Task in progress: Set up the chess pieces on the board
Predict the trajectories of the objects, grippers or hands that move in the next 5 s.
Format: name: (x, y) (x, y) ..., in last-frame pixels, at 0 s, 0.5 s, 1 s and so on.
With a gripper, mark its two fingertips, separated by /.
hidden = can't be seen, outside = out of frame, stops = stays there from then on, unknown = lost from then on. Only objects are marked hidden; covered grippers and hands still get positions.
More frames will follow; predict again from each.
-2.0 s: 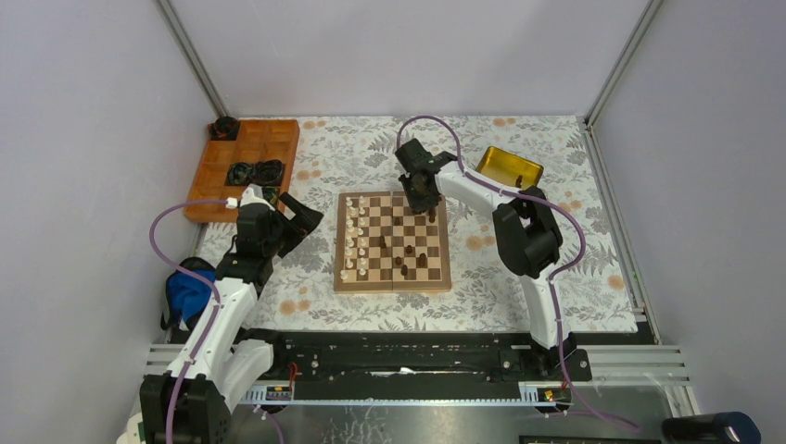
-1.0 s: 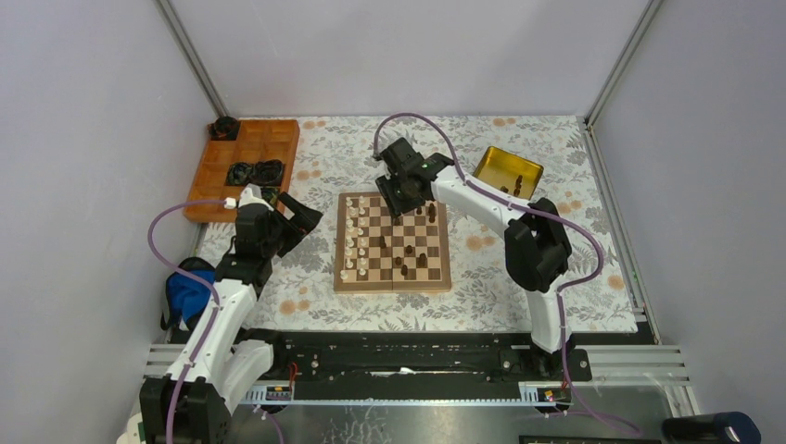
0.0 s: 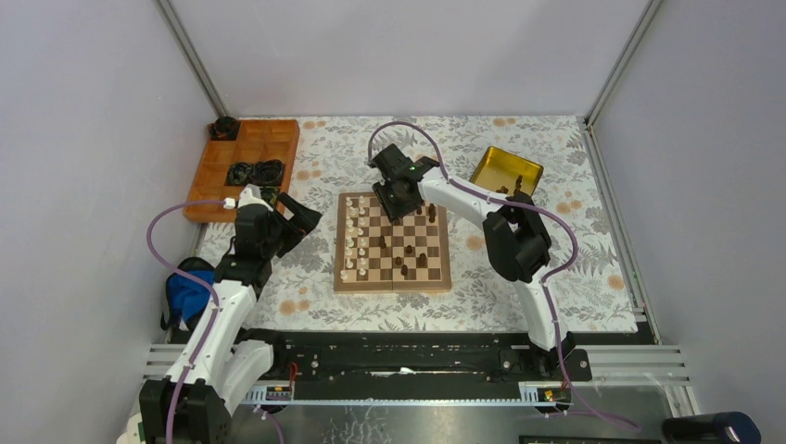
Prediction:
dark chess pawn: (397, 221) (397, 221) (400, 220) (409, 219) (419, 218) stops
robot's right gripper: (390, 221)/(399, 216) (394, 220)/(397, 218) (397, 218)/(398, 217) (408, 217)/(410, 216) (420, 216)/(421, 215) (422, 213)/(424, 213) (421, 215)/(422, 214) stops

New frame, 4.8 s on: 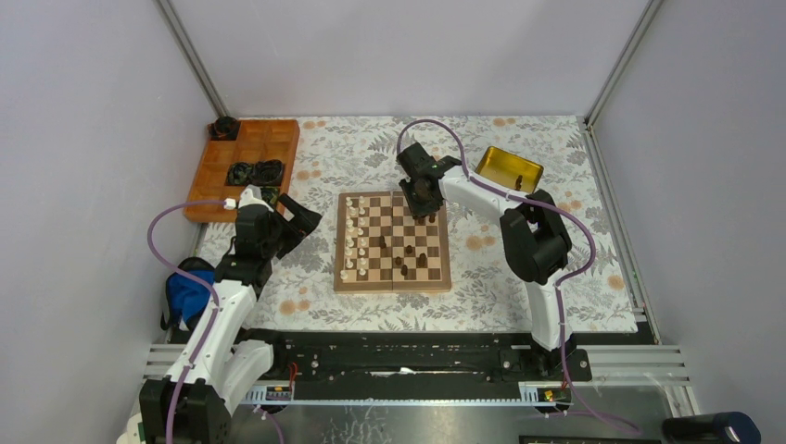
robot's right gripper: (416, 217)/(423, 215) (416, 218)/(423, 216) (415, 219)/(422, 217) (417, 215)/(423, 212) (418, 207)/(427, 204) (426, 255)/(440, 248) (420, 262)/(434, 254) (418, 262)/(431, 254) (417, 261)/(428, 254) (422, 254)/(426, 252) (424, 252)/(427, 250)

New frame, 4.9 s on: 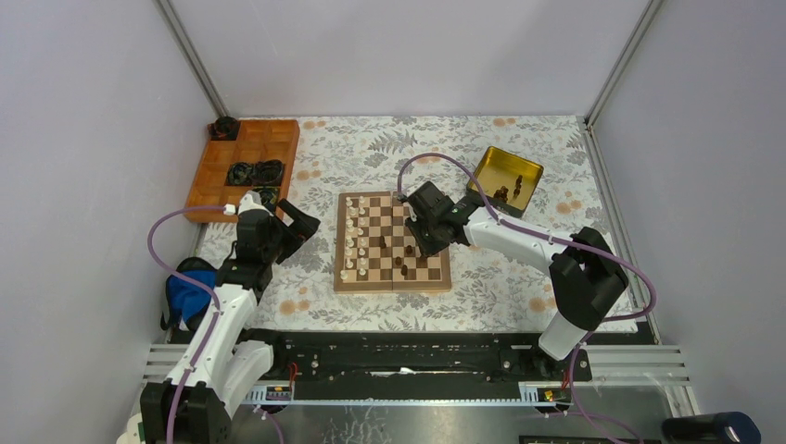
dark chess bishop: (422, 258) (426, 249) (431, 233) stops
robot's right gripper: (423, 252)/(427, 250) (426, 243)/(429, 241) (430, 229)/(434, 227) (431, 228)/(435, 226) (432, 226)/(436, 224) (431, 224)/(435, 222) (432, 223)/(435, 221) (432, 223)/(435, 221) (430, 225)/(438, 221) (428, 224)/(437, 219) (416, 213)/(428, 206)

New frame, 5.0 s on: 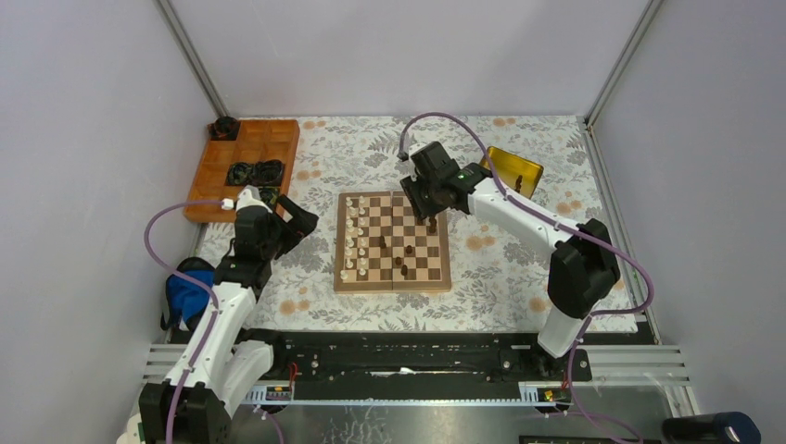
tall dark chess piece: (382, 242) (382, 242) (382, 242) (382, 242) (382, 242) (383, 242) (393, 231) (421, 236) (434, 239) stops
robot's right gripper: (415, 214)/(427, 207) (385, 234)/(396, 226) (378, 241)/(388, 232) (378, 243)/(388, 235) (380, 238)/(383, 235) (381, 238)/(383, 236) (388, 227)/(390, 225) (421, 229)/(424, 228) (434, 233)/(437, 231) stops

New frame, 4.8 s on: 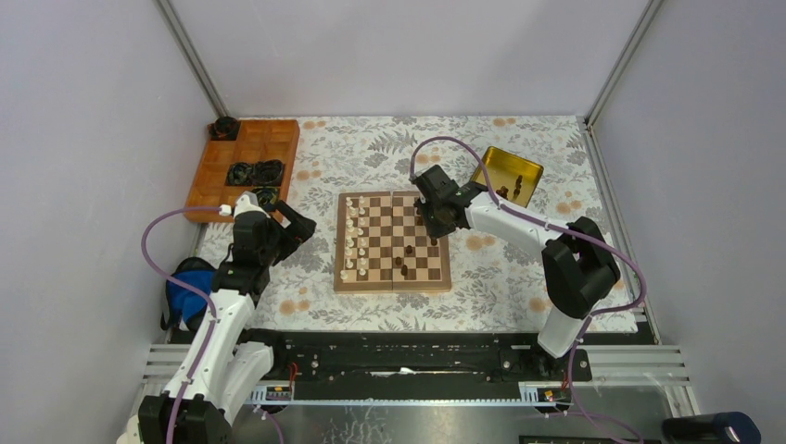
robot's right gripper: (433, 235)/(435, 233) (432, 235)/(435, 234) (431, 234)/(434, 233) (431, 234)/(435, 233) (430, 236)/(436, 233) (427, 229)/(433, 226) (422, 220)/(430, 216) (409, 239)/(418, 234) (406, 248)/(414, 242) (406, 250)/(414, 245) (407, 249)/(410, 247)

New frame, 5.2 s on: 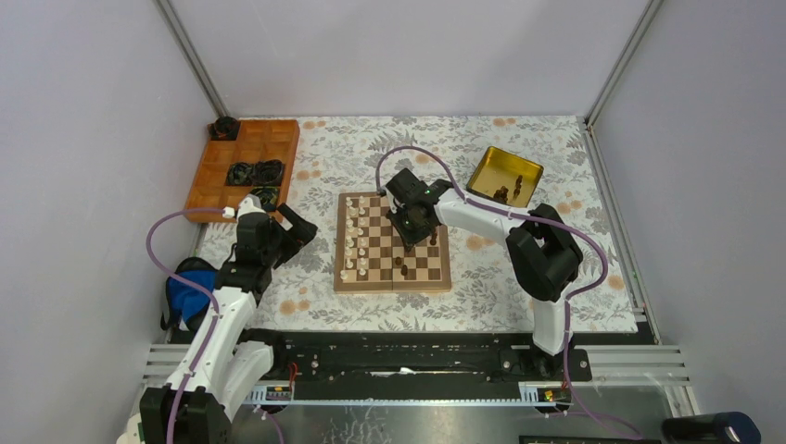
dark chess pawn: (409, 250) (407, 239) (411, 231) (417, 230) (419, 231) (420, 231) (420, 231) (420, 231) (420, 231) hidden hidden
robot's right gripper: (407, 247)/(409, 245) (408, 233)/(410, 232) (412, 228)/(415, 227) (416, 227)/(419, 226) (418, 229)/(420, 228) (419, 229)/(422, 228) (418, 230)/(423, 228) (417, 228)/(423, 226) (412, 222)/(419, 220) (395, 249)/(401, 246) (394, 257)/(399, 253)

